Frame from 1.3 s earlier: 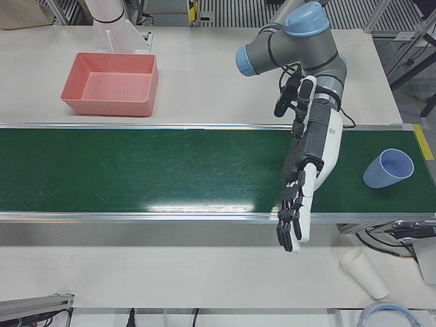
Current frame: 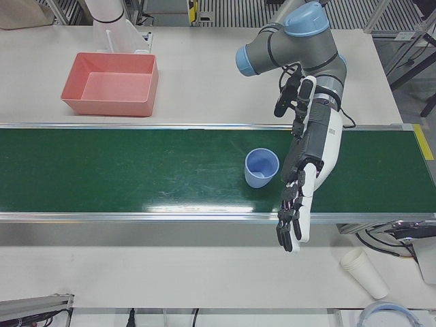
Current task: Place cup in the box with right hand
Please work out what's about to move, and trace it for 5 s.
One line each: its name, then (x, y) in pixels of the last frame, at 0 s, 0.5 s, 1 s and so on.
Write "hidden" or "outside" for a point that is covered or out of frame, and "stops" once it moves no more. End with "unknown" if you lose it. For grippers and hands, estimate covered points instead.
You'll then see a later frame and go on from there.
blue plastic cup: (261, 168) (212, 168) (161, 167) (109, 167) (62, 167) hidden hidden hidden hidden hidden hidden

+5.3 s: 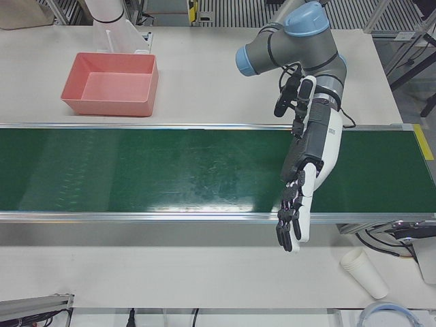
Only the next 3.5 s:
blue plastic cup: hidden hidden hidden hidden (46, 30) (58, 45) (77, 72) (96, 97)

